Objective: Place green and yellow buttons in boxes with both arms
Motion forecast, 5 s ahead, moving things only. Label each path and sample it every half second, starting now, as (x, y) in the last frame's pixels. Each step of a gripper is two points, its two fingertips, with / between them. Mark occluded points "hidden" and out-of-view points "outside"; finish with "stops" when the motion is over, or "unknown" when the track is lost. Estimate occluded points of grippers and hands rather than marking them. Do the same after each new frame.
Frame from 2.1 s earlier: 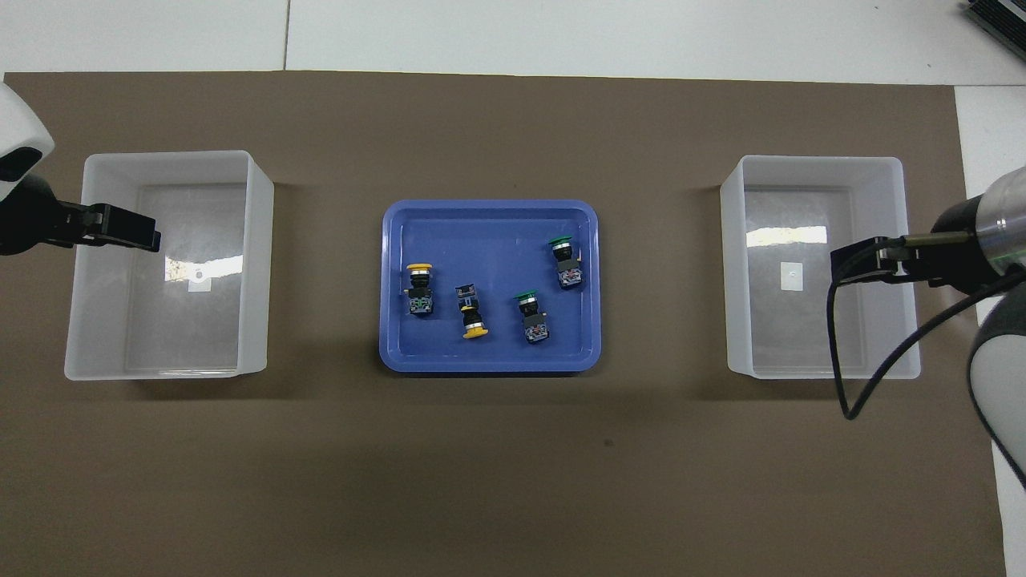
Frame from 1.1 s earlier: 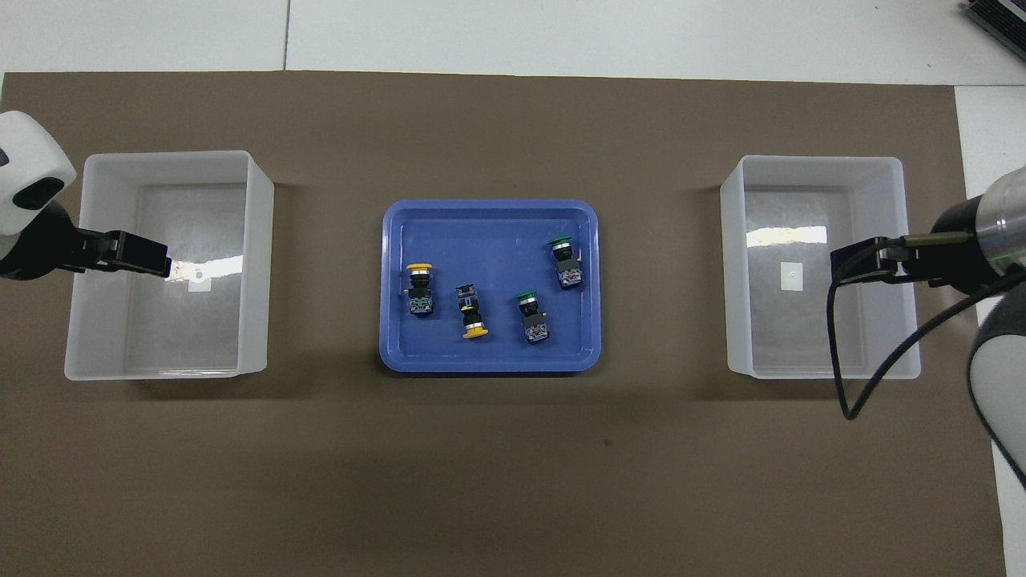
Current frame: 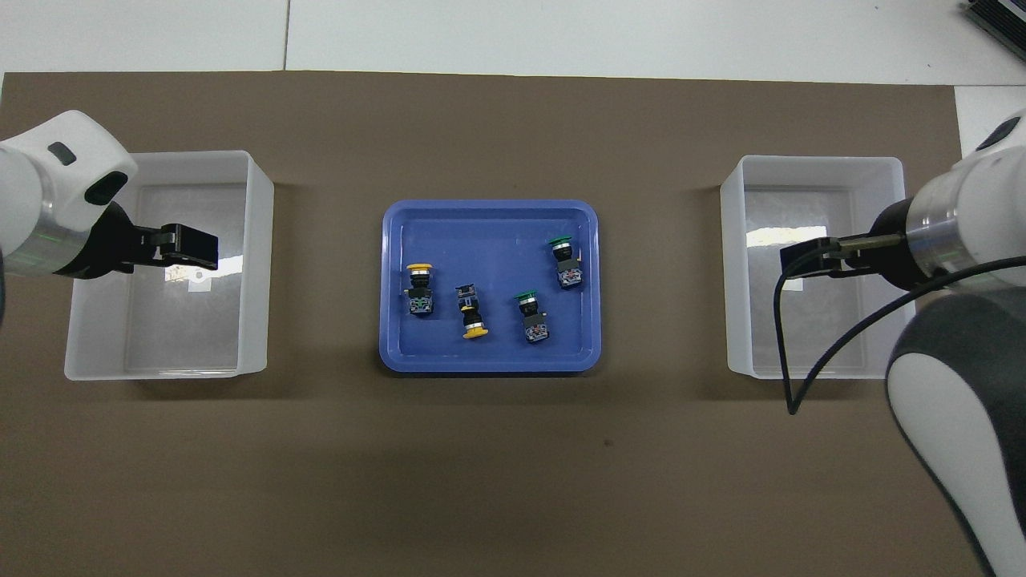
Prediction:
yellow push button: (418, 288) (418, 288) (418, 288) (418, 288) (419, 288) (420, 288) (422, 288) (423, 288) (408, 271) (356, 236) (284, 220)
green push button: (566, 263) (566, 263) (566, 263) (566, 263) (566, 263) (564, 264) (564, 264) (562, 263) (597, 250) (691, 232) (771, 239)
robot's left gripper: (211, 258)/(132, 262) (317, 252)/(245, 270) (399, 264)/(336, 288) (421, 281)/(362, 301) (439, 285)/(383, 301) (444, 288)/(395, 300) (440, 290)/(405, 299) (435, 291)/(412, 297) (424, 268)/(399, 275) (364, 237)/(338, 245) (283, 219)/(255, 223)
robot's right gripper: (875, 264)/(789, 269) (788, 243)/(712, 254) (679, 220)/(614, 233) (622, 228)/(564, 244) (599, 237)/(544, 254) (587, 245)/(538, 264) (581, 251)/(541, 267) (574, 259)/(551, 268) (602, 242)/(576, 249) (714, 226)/(684, 228) (799, 253)/(768, 254)

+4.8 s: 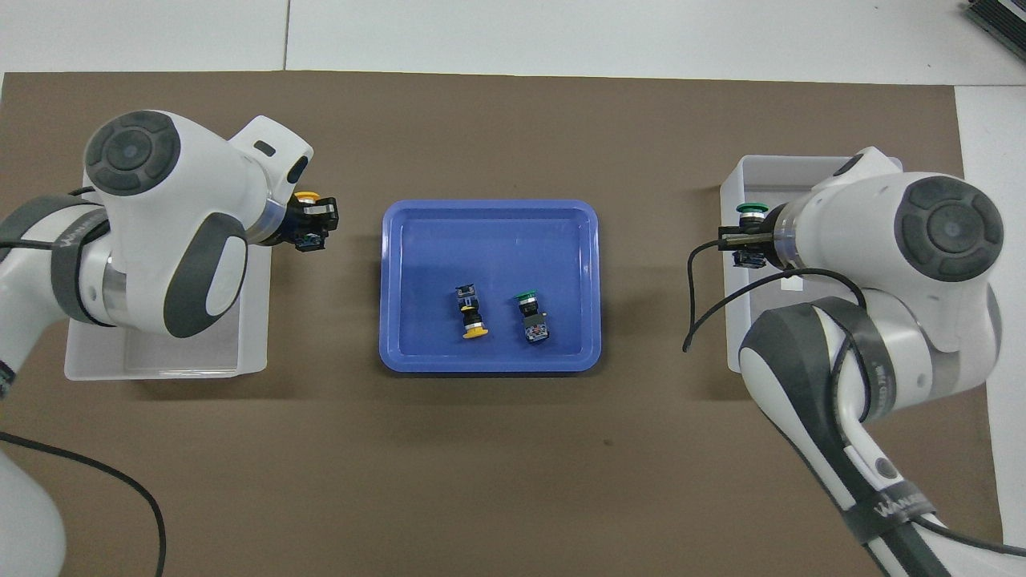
yellow push button: (309, 221) (244, 219) (204, 233) (204, 257) (217, 265) (221, 266) (221, 266) hidden hidden hidden (221, 266)
green push button: (750, 234) (802, 246) (823, 242) (812, 225) stops
robot's left gripper: (321, 227)/(294, 233) (240, 219)/(212, 220) (202, 243)/(174, 244) (219, 268)/(193, 270) (220, 271)/(191, 272) (200, 258)/(164, 259) (181, 234)/(147, 236) (294, 245)/(261, 253) (382, 265)/(353, 276) (433, 282)/(405, 294) (470, 290)/(444, 303)
robot's right gripper: (765, 239)/(734, 239) (843, 260)/(814, 263) (823, 242)/(797, 245) (833, 225)/(807, 227) (822, 222)/(797, 224) (844, 212)/(788, 217) (858, 225)/(792, 233) (755, 249)/(690, 268) (629, 270)/(573, 298) (580, 285)/(528, 310) (550, 316)/(506, 337)

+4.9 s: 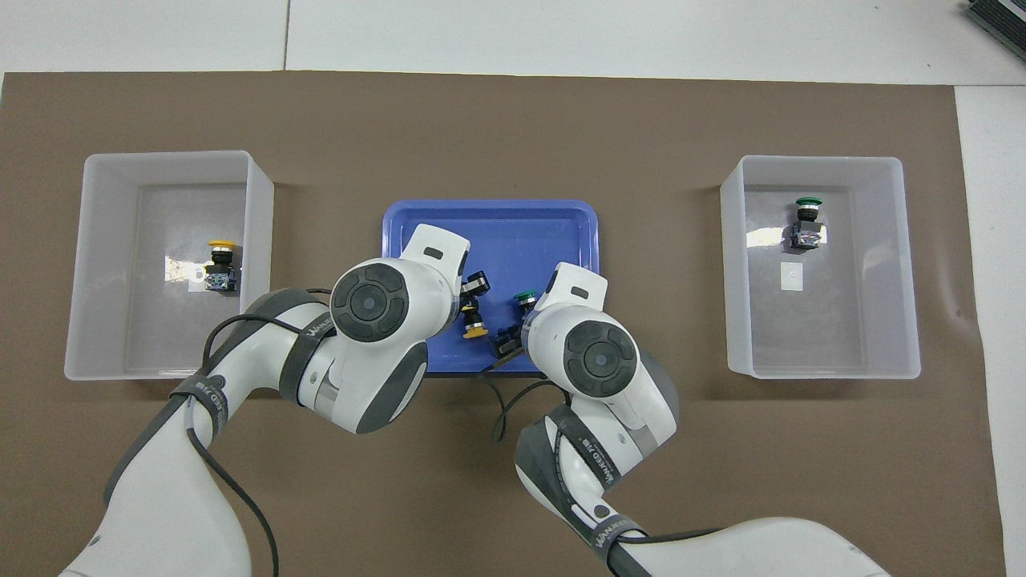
yellow push button: (470, 311) (477, 312) (482, 313) (486, 314) hidden (487, 313) (486, 309) (461, 290) (401, 269) (300, 259) (188, 260)
green push button: (532, 317) (532, 313) (550, 294) (668, 255) (775, 232) (806, 222) (800, 218) (787, 220) stops
robot's left gripper: (465, 290)/(439, 302) (477, 293)/(452, 306) (486, 290)/(459, 305) (496, 292)/(464, 309) (502, 300)/(467, 314) (499, 305)/(467, 315) (488, 305)/(470, 311) (465, 293)/(447, 299) (383, 255)/(363, 262) (272, 252)/(250, 256) (180, 256)/(157, 257)
robot's right gripper: (557, 308)/(507, 331) (545, 315)/(524, 324) (589, 277)/(566, 284) (713, 250)/(686, 253) (804, 242)/(777, 240) (817, 232)/(792, 231) (810, 222)/(786, 222) (801, 223)/(778, 223) (817, 225)/(766, 225) (847, 216)/(787, 215) (915, 242)/(841, 242)

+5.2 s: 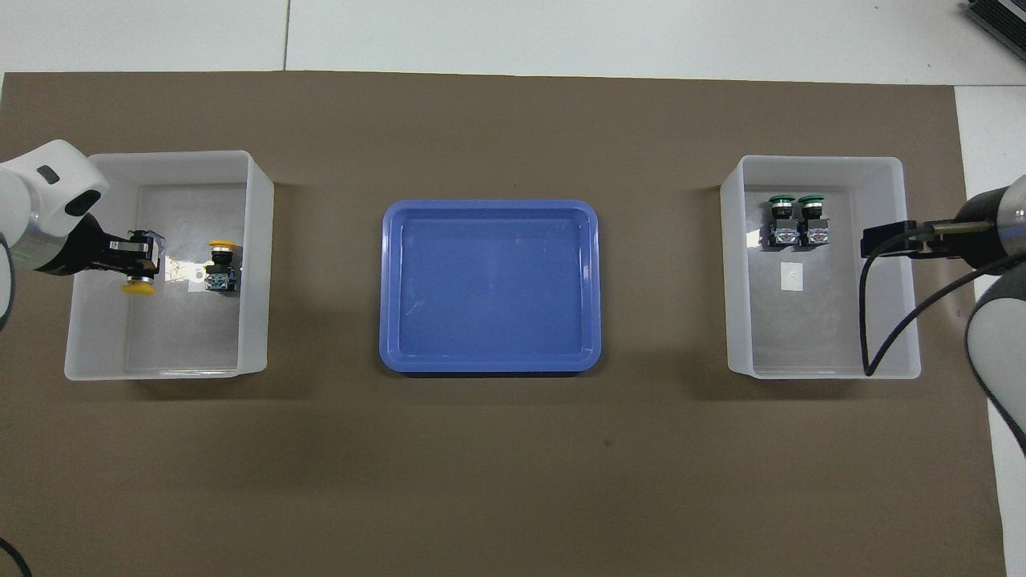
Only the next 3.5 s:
yellow push button: (141, 263) (141, 287) (152, 309) (181, 313) stops
robot's left gripper: (152, 262)/(129, 263) (147, 286)/(126, 287) (159, 309)/(138, 310) (158, 305)/(128, 307) (138, 287)/(104, 289) (114, 266)/(77, 265) (90, 278)/(11, 276) (78, 290)/outside
robot's right gripper: (947, 249)/(866, 248) (975, 254)/(888, 254) (925, 256)/(839, 257) (929, 258)/(843, 258) (925, 267)/(839, 266) stops

